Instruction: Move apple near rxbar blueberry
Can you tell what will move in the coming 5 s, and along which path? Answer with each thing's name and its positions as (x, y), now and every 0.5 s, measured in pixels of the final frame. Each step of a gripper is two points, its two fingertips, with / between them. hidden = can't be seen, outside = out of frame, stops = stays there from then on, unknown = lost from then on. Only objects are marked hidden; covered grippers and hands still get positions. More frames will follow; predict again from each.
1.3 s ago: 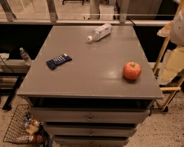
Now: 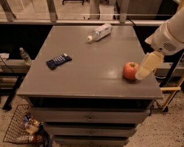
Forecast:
red apple: (132, 71) (132, 71) (132, 71) (132, 71) (130, 70) (125, 65) (121, 67) (98, 64) (81, 62) (69, 61) (64, 61)
robot gripper with yellow fingers: (138, 78)/(146, 41) (131, 79)/(142, 48) (128, 82)/(138, 56) (127, 81)/(134, 61) (127, 79)/(131, 66) (122, 74)/(126, 61) (118, 76)/(122, 62) (96, 72)/(99, 59) (80, 71)/(82, 57) (68, 70)/(70, 56) (63, 69)/(65, 55)

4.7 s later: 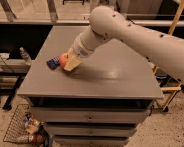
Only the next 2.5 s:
red apple: (67, 61) (64, 61) stops
robot gripper with yellow fingers: (66, 69)/(68, 56) (63, 69)/(65, 55) (63, 69)/(65, 55) (63, 72)/(66, 52) (64, 75)/(67, 50) (64, 77)/(67, 48)

